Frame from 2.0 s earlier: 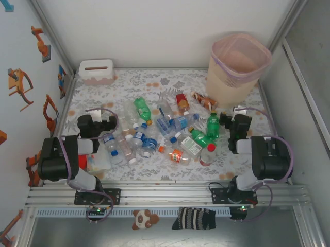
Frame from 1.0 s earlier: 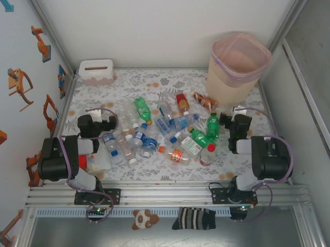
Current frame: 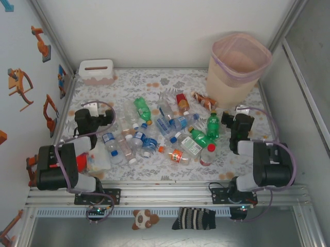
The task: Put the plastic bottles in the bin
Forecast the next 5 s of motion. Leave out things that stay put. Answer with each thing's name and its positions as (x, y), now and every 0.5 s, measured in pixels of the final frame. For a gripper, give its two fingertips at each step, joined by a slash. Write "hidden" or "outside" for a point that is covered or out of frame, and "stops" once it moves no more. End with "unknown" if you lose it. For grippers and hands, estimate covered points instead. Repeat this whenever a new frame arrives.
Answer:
green bottle with yellow cap: (213, 126) (213, 126) (213, 126) (213, 126) (213, 126) (214, 126) (216, 124) (225, 104) (240, 67) (242, 54) (238, 58)
robot's left gripper: (93, 110)/(110, 110) (89, 104)/(107, 103) (89, 100)/(107, 99) (93, 108)/(111, 106) (92, 108)/(109, 106) stops
robot's right gripper: (228, 112)/(246, 116) (230, 105)/(247, 109) (223, 106)/(239, 109) (214, 115)/(228, 118) (208, 122)/(221, 124) (207, 125)/(219, 128) (210, 125)/(220, 127) (218, 105)/(229, 108) (233, 62)/(245, 65) (243, 51)/(254, 54) (233, 56)/(243, 58)

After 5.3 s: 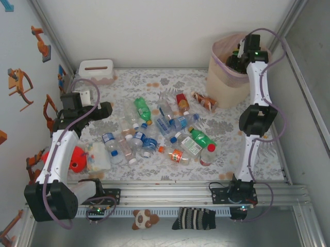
green bottle with yellow cap: (235, 60) (242, 68) (248, 78) (250, 84) (240, 81) hidden hidden hidden hidden hidden hidden
beige bin with pink liner: (237, 69) (239, 75) (243, 82) (247, 90) (247, 90) (248, 86) (249, 84) stops
brown-labelled bottle: (205, 101) (204, 101) (203, 103) (199, 105) stops
robot's left gripper: (91, 109)/(108, 107) (91, 110)/(108, 107) (92, 110)/(109, 108) (94, 111)/(110, 108) (94, 111)/(111, 108) (94, 111)/(110, 108) (94, 111)/(110, 108) (94, 111)/(110, 109) (95, 117)/(112, 114) (98, 134)/(112, 128) (101, 136)/(112, 130)
robot's right gripper: (229, 65)/(239, 67) (234, 74)/(244, 75) (242, 87)/(251, 88) (243, 91)/(253, 93) (232, 85)/(238, 90) (227, 86)/(233, 94) (231, 82)/(238, 95) (242, 66)/(249, 79) (248, 62)/(259, 73) (250, 67)/(261, 78) (249, 70)/(260, 80)

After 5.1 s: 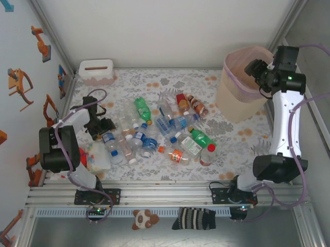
water bottle with blue label and cap: (110, 143) (108, 137) (107, 130) (108, 114) (119, 101) (130, 97) (141, 95) (152, 93) (153, 95) (155, 97) (164, 89)
robot's left gripper: (101, 136)/(112, 130) (104, 135)/(112, 131) (101, 121)/(109, 117) (102, 100)/(110, 99) (119, 91)/(125, 95) (132, 83)/(137, 88) (144, 79)/(147, 85) (154, 83)/(154, 92) (156, 87)/(155, 96) (157, 89)/(156, 99) (148, 81)/(149, 97)
robot's right gripper: (249, 70)/(260, 80) (247, 74)/(258, 84) (236, 74)/(247, 81) (219, 79)/(229, 79) (197, 86)/(205, 79) (188, 89)/(195, 81) (173, 97)/(178, 86) (163, 103)/(165, 88) (153, 109)/(153, 96) (152, 108)/(152, 98) (154, 102)/(155, 95)

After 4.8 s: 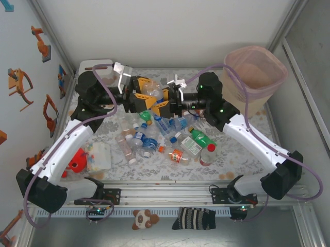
water bottle with blue label and cap: (155, 98) (177, 76) (223, 51) (244, 58) (243, 71) hidden hidden hidden hidden hidden hidden
robot's left gripper: (156, 88)/(155, 101) (131, 75)/(139, 87) (116, 87)/(129, 94) (114, 89)/(127, 96) (114, 90)/(127, 96) (115, 90)/(127, 97) (113, 91)/(126, 96) (110, 99)/(123, 99) (112, 112)/(123, 109) (113, 118)/(123, 113) (117, 121)/(126, 117)
robot's right gripper: (152, 108)/(152, 100) (171, 80)/(176, 75) (216, 53)/(225, 52) (243, 54)/(252, 54) (235, 82)/(242, 82) (231, 94)/(238, 94) (228, 94)/(239, 93) (238, 74)/(250, 74) (244, 65)/(257, 66) stops

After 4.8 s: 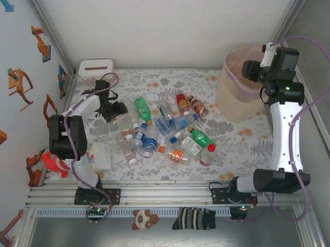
clear square bottle with white cap: (125, 126) (122, 121) (120, 117) (126, 98) (139, 87) (141, 83) (141, 83) (141, 83) (141, 83) (141, 82) (163, 70)
robot's left gripper: (116, 118)/(126, 114) (118, 120)/(124, 117) (115, 113)/(120, 110) (116, 86)/(121, 85) (134, 77)/(138, 77) (134, 74)/(139, 74) (134, 74)/(139, 74) (134, 73)/(139, 74) (134, 73)/(139, 73) (129, 72)/(138, 73) (120, 71)/(132, 72)
robot's right gripper: (246, 65)/(259, 67) (243, 68)/(255, 70) (242, 70)/(253, 71) (218, 70)/(228, 69) (170, 78)/(179, 73) (140, 88)/(152, 80) (135, 89)/(148, 80) (134, 88)/(146, 80) (134, 87)/(145, 80) (135, 87)/(145, 80) (154, 75)/(165, 70)

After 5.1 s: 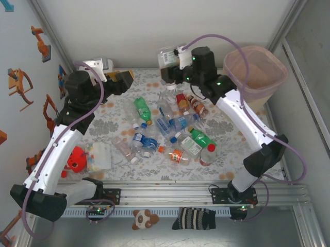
clear square bottle with white cap: (169, 67) (223, 46) (251, 54) (250, 70) hidden hidden hidden hidden hidden hidden hidden
robot's left gripper: (120, 72)/(132, 73) (121, 75)/(133, 75) (122, 78)/(134, 78) (126, 83)/(137, 83) (128, 88)/(138, 88) (128, 94)/(138, 93) (123, 108)/(133, 104) (117, 128)/(128, 123) (112, 144)/(124, 136) (115, 147)/(123, 140) (116, 143)/(122, 138)
robot's right gripper: (162, 70)/(173, 66) (214, 46)/(229, 44) (243, 53)/(257, 53) (242, 76)/(255, 74) (239, 96)/(251, 93) (237, 96)/(251, 93) (243, 81)/(258, 80) (246, 71)/(262, 72) (249, 68)/(265, 70) (249, 68)/(265, 70) (247, 68)/(263, 70)

